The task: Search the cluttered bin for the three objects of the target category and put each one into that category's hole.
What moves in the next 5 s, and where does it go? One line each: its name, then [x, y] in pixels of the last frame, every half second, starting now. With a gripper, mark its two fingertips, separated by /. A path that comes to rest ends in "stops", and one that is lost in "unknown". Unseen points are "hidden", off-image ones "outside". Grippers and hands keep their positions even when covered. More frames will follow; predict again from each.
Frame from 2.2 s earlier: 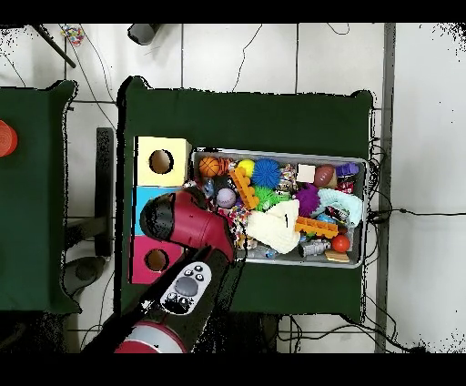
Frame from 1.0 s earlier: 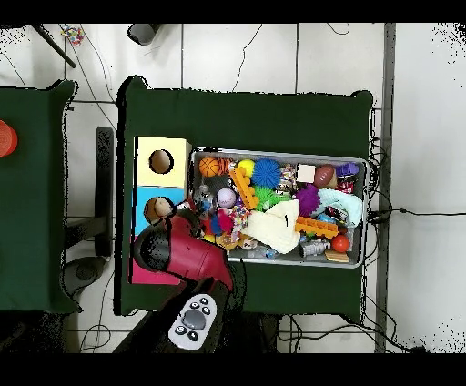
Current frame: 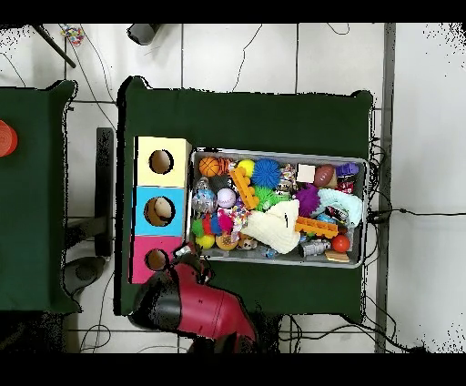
clear plastic bottle with blue label: [204, 195] [204, 195] [204, 195] [204, 195] [204, 195] [203, 195] [202, 194] [201, 193] [201, 190] [202, 184] [202, 175]
robot gripper: [182, 257]/[198, 264] [182, 268]/[198, 275] [188, 264]/[204, 271] [196, 252]/[212, 257] [197, 244]/[213, 248] [195, 227]/[211, 230] [193, 217]/[209, 220] [191, 213]/[207, 216] [191, 208]/[207, 211] [191, 200]/[207, 201] [191, 190]/[207, 191]

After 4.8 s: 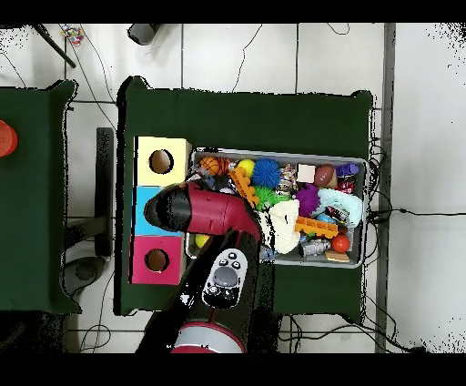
clear plastic bottle with blue label: [202, 179] [202, 170] [200, 166] [199, 164] [202, 165] [205, 170] [205, 173] [204, 174] [204, 175] [204, 175] hidden
robot gripper: [191, 193]/[207, 194] [192, 184]/[208, 186] [187, 180]/[203, 181] [184, 178]/[200, 179] [187, 177]/[203, 179] [197, 177]/[213, 181] [198, 181]/[214, 185] [197, 183]/[213, 188] [196, 184]/[212, 188] [197, 182]/[213, 186] [203, 172]/[219, 177]

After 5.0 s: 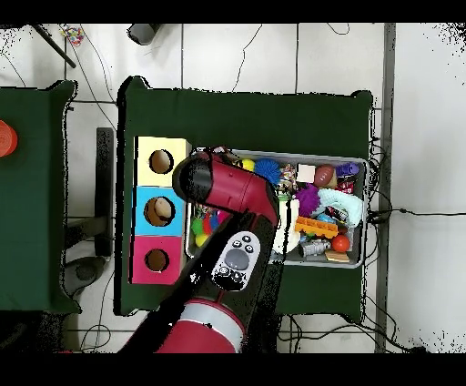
robot gripper: [203, 172]/[219, 177] [203, 151]/[219, 156] [190, 133]/[206, 136] [176, 121]/[192, 123] [170, 113]/[188, 116] [178, 107]/[196, 112] [188, 112]/[206, 118] [196, 126]/[213, 133] [193, 140]/[210, 147] [187, 147]/[204, 153] [183, 145]/[200, 152]

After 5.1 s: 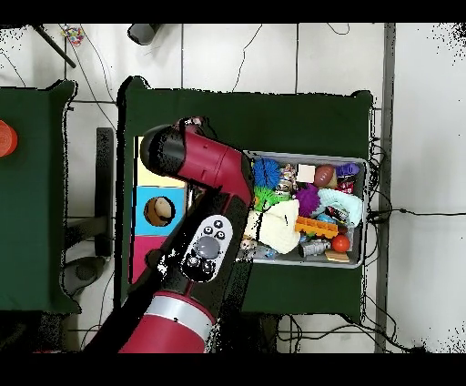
robot gripper: [183, 145]/[199, 152] [190, 147]/[207, 154] [192, 153]/[208, 159] [192, 154]/[208, 160] [189, 153]/[205, 160] [188, 158]/[204, 165] [194, 166]/[210, 173] [200, 172]/[216, 178] [201, 173]/[217, 180] [200, 174]/[216, 180] [197, 175]/[213, 182]

